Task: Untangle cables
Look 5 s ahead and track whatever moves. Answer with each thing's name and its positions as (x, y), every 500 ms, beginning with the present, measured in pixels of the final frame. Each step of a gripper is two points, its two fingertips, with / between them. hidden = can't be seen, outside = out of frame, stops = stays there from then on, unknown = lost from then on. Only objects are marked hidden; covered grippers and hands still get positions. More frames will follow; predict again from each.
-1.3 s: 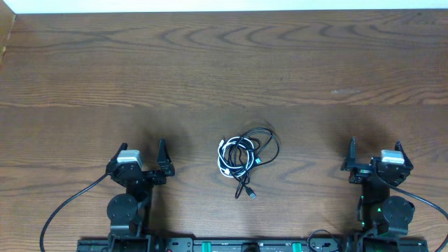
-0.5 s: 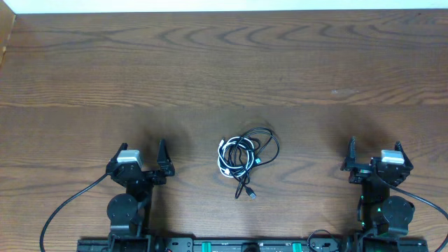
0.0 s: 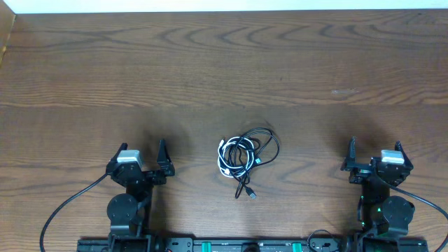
robot's left gripper: (124, 146)/(161, 143) (124, 146)/(161, 143) (124, 146)/(161, 143) (124, 146)/(161, 143) (124, 146)/(161, 143) (126, 145)/(162, 143) (135, 144)/(170, 145) (145, 148)/(178, 149) (180, 137)/(207, 150) (185, 152)/(205, 142) (185, 172)/(200, 147)

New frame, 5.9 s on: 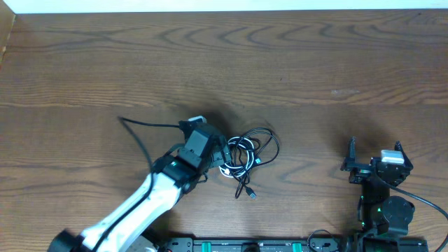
white cable: (235, 156) (235, 156) (239, 152) (236, 147) (233, 140) (255, 137) (276, 140) (295, 145) (304, 147) (295, 145) (284, 149)
black cable: (251, 156) (251, 156) (252, 151) (251, 146) (246, 135) (267, 137) (287, 141) (307, 146) (318, 147) (312, 145) (298, 147)
robot's left gripper: (200, 153)/(227, 145) (210, 162)/(228, 156) (224, 158)/(225, 157) (222, 153)/(223, 152) (221, 153)/(222, 150) (235, 139)/(236, 138) (274, 146)/(275, 146) (293, 146)/(295, 146) (279, 139)/(280, 139) (242, 117)/(242, 117) (254, 132)/(255, 132)
robot's right gripper: (352, 139)/(394, 143) (352, 139)/(394, 143) (352, 139)/(394, 143) (352, 139)/(394, 143) (346, 139)/(387, 141) (311, 155)/(321, 153) (305, 163)/(306, 163) (305, 162)/(305, 162) (309, 154)/(309, 154) (307, 153)/(308, 154) (292, 160)/(292, 160)

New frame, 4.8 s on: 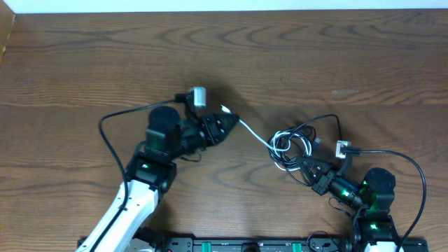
white cable: (285, 146) (282, 153) (286, 153) (287, 156) (285, 155) (284, 142) (284, 142) (272, 161) (273, 168) (276, 172) (276, 172)
black cable: (302, 146) (293, 150) (297, 152) (297, 158) (295, 157) (291, 141) (291, 142) (284, 163) (285, 171) (288, 176) (288, 176)
robot's left gripper: (237, 117)/(238, 117) (271, 146)/(272, 146) (282, 155)/(283, 155) (272, 148)/(294, 162) (244, 120)/(275, 131) (205, 125)/(235, 121) (225, 135)/(252, 134) (244, 134)/(245, 134) (237, 128)/(238, 128) (231, 124)/(232, 124) (210, 114)/(211, 114)
robot's right gripper: (298, 159)/(298, 159) (289, 164)/(289, 164) (291, 163)/(291, 163) (291, 167)/(291, 167) (289, 167)/(289, 167) (292, 151)/(293, 151) (288, 151)/(288, 151) (275, 167)/(275, 167) (278, 175)/(283, 179) (277, 169)/(294, 181) (281, 169)/(299, 182)

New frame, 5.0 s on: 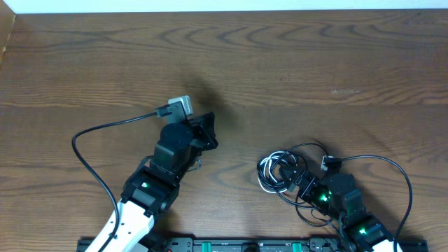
robot's left gripper: (210, 114)/(211, 114) (208, 120)/(209, 120) (208, 122)/(209, 122) (208, 120)/(209, 120) (205, 123)/(207, 122) (198, 151)/(199, 149) (206, 151)/(209, 146) (228, 152)/(232, 144) (230, 173)/(237, 153) (220, 161)/(234, 138) (214, 151)/(234, 134)

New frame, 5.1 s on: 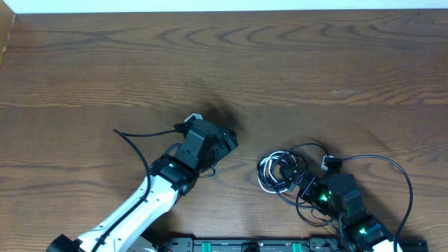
white cable: (276, 172) (276, 172) (276, 172) (276, 172) (276, 172) (276, 172) (276, 174) (270, 169) (262, 159) stops
black cable: (288, 176) (288, 176) (288, 176) (288, 176) (288, 176) (288, 176) (289, 179) (284, 179) (275, 172) stops
robot's left gripper: (213, 149)/(234, 134) (214, 139)/(236, 123) (208, 120)/(235, 106) (196, 126)/(224, 111) (217, 132)/(244, 115) (232, 177)/(261, 170) (263, 183)/(265, 183) (253, 170)/(255, 170) (239, 132)/(240, 132) (235, 100)/(236, 99) (235, 112)/(236, 112)

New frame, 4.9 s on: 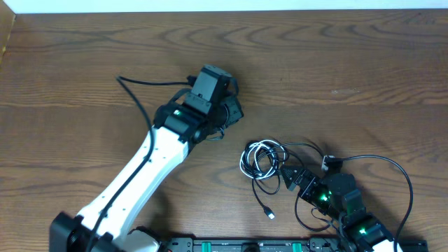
robot's left gripper: (235, 110)/(236, 110) (235, 115)/(236, 114) (235, 116)/(236, 115) (239, 124)/(240, 123) (251, 131)/(252, 130) (250, 143)/(251, 142) (245, 139)/(246, 138) (245, 138)/(246, 138) (245, 138)/(246, 138) (245, 139)/(246, 138) (245, 146)/(246, 145)

